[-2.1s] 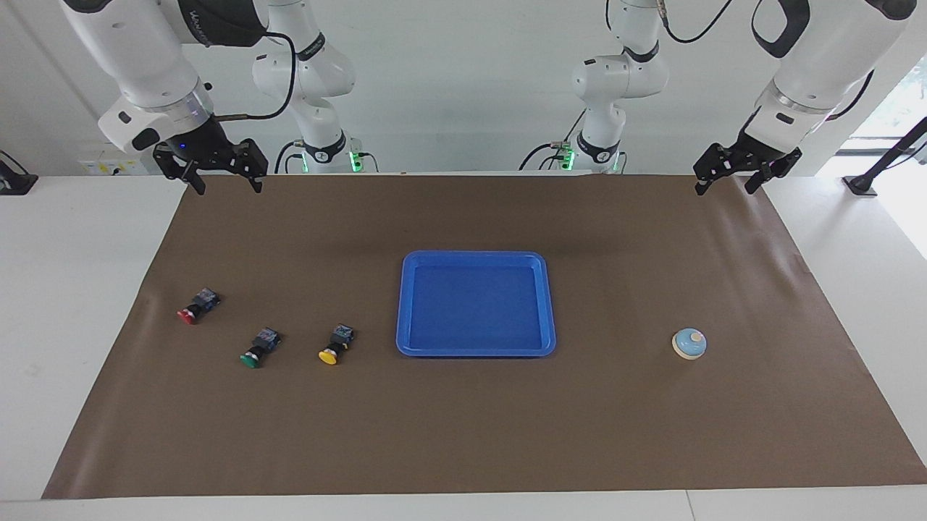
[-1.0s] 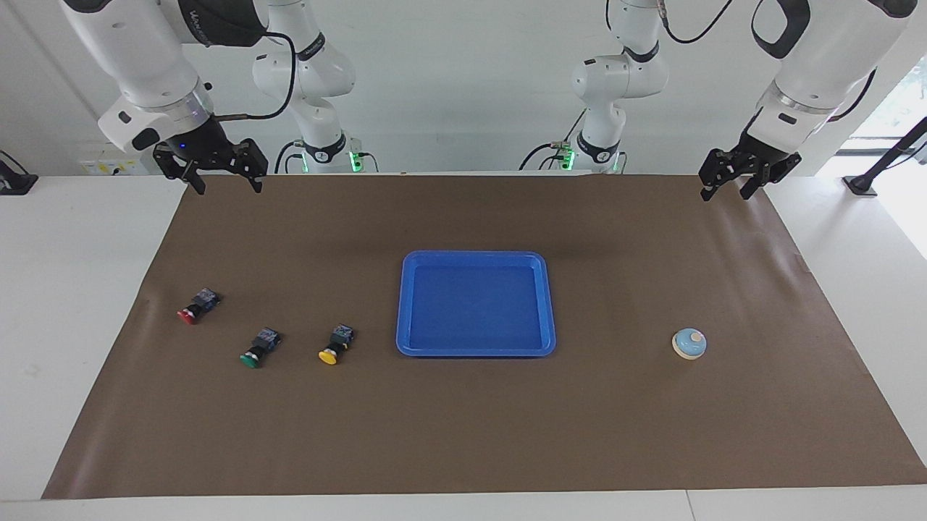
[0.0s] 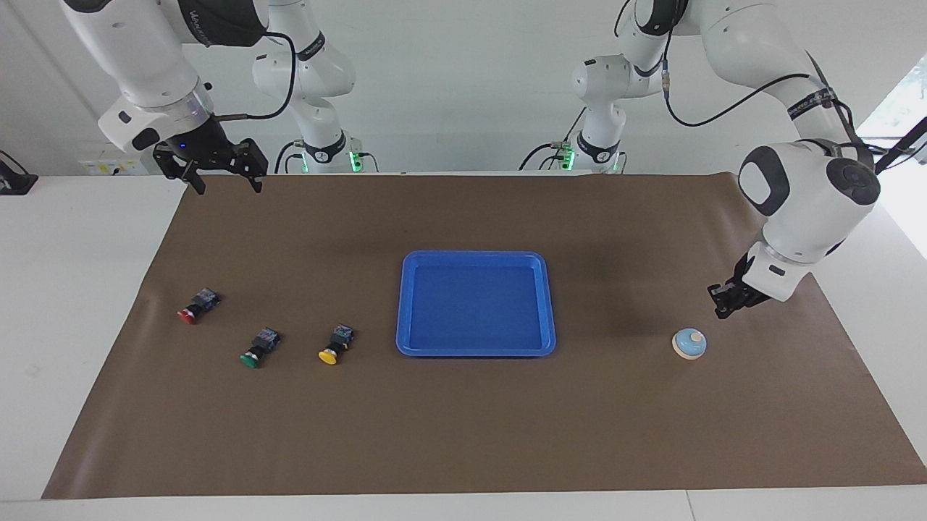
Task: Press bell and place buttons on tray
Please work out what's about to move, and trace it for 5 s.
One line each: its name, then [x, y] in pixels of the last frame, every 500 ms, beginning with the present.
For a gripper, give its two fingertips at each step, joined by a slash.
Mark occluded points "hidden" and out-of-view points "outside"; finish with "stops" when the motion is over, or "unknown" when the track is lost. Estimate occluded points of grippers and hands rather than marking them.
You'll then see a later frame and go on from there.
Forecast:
robot's left gripper: [722, 333]/[723, 333] [710, 337]/[710, 337] [703, 339]/[703, 339] [714, 327]/[714, 327] [741, 238]/[754, 237] [727, 181]/[774, 177] [716, 190]/[764, 186] [703, 190]/[751, 188] stops
robot's right gripper: [203, 189]/[257, 188] [203, 189]/[257, 188] [203, 189]/[257, 188] [203, 189]/[257, 188] [203, 189]/[257, 188] [202, 189]/[255, 188] [200, 189]/[252, 188] [201, 189]/[253, 188] [214, 213]/[265, 215] [264, 265]/[308, 272] [299, 306]/[340, 313]

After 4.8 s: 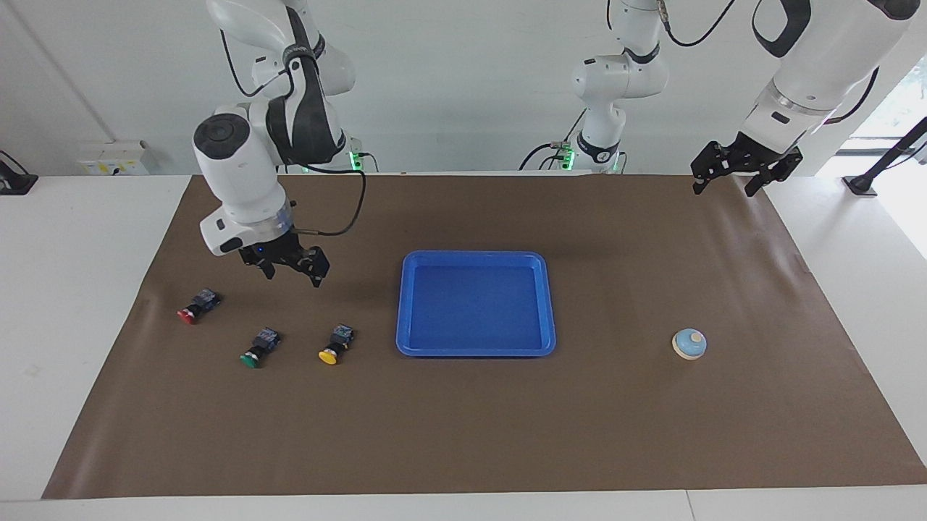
yellow push button: [338, 343] [338, 343] [338, 343] [337, 344] [348, 334] [372, 320] [416, 312] [434, 308] stops
robot's right gripper: [293, 294]/[334, 301] [316, 325]/[355, 331] [322, 341]/[360, 347] [333, 346]/[351, 349] [333, 341]/[350, 344] [402, 304]/[421, 304] [432, 307]/[449, 307] [429, 310]/[445, 311] [421, 306]/[450, 307] [353, 298]/[395, 308] [258, 315]/[297, 329]

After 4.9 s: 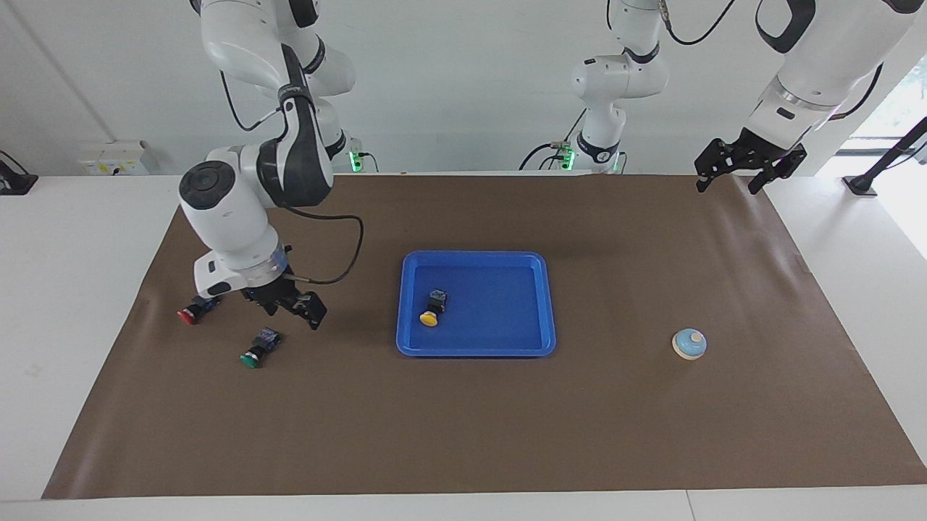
green push button: [261, 347] [261, 347] [261, 347] [261, 348] [268, 345] [344, 324] [464, 294] [475, 299] stops
robot's right gripper: [273, 313]/[313, 326] [237, 328]/[274, 343] [245, 336]/[279, 351] [257, 343]/[272, 350] [258, 343]/[274, 349] [325, 318]/[344, 322] [450, 289]/[469, 291] [477, 298]/[494, 299] [470, 301]/[486, 302] [455, 294]/[488, 300] [350, 299]/[391, 314]

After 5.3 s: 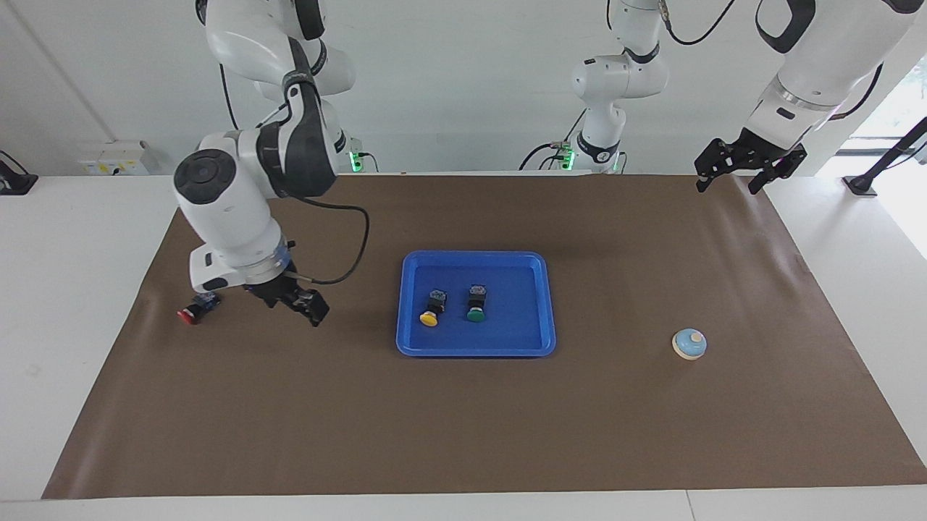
red push button: [198, 305] [198, 305] [198, 305] [198, 305] [200, 307] [216, 307] [292, 302] [400, 292] [487, 288] [514, 289] [518, 291]
robot's right gripper: [265, 305]/[306, 323] [195, 305]/[233, 322] [180, 299]/[213, 316] [183, 299]/[214, 316] [197, 304]/[212, 311] [200, 303]/[217, 309] [275, 299]/[295, 304] [421, 282]/[440, 287] [487, 286]/[506, 290] [502, 287]/[519, 290] [507, 286]/[533, 290]

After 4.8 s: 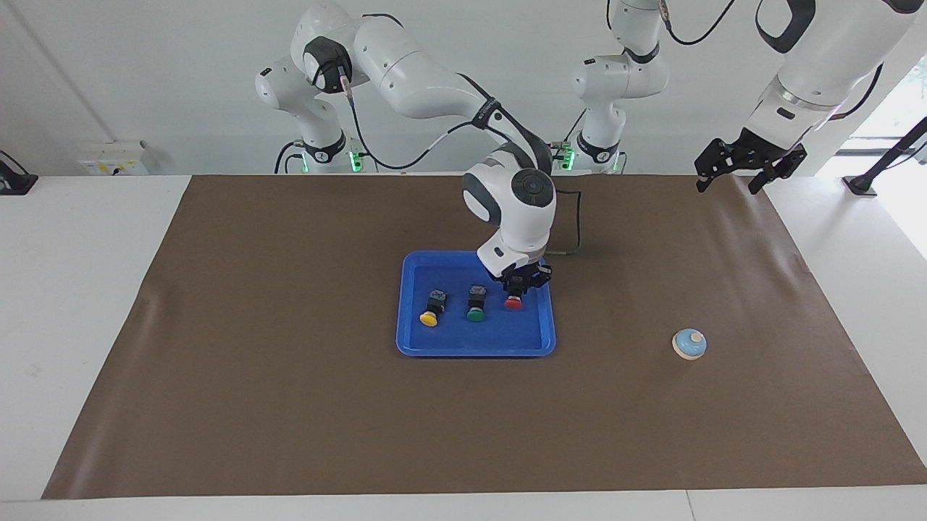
robot's left gripper: [705, 187]/[753, 187] [705, 187]/[753, 187] [705, 187]/[753, 187] [705, 187]/[753, 187] [715, 228]/[734, 227] [710, 313]/[710, 313] [711, 333]/[712, 333] [702, 336]/[702, 336] [701, 336]/[701, 336] [719, 294]/[742, 292] [720, 217]/[768, 214]
robot's right gripper: [511, 287]/[528, 290] [496, 284]/[535, 291] [412, 285]/[454, 300] [301, 283]/[348, 293] [215, 265]/[265, 269] [173, 207]/[225, 208] [182, 184]/[234, 186] stops

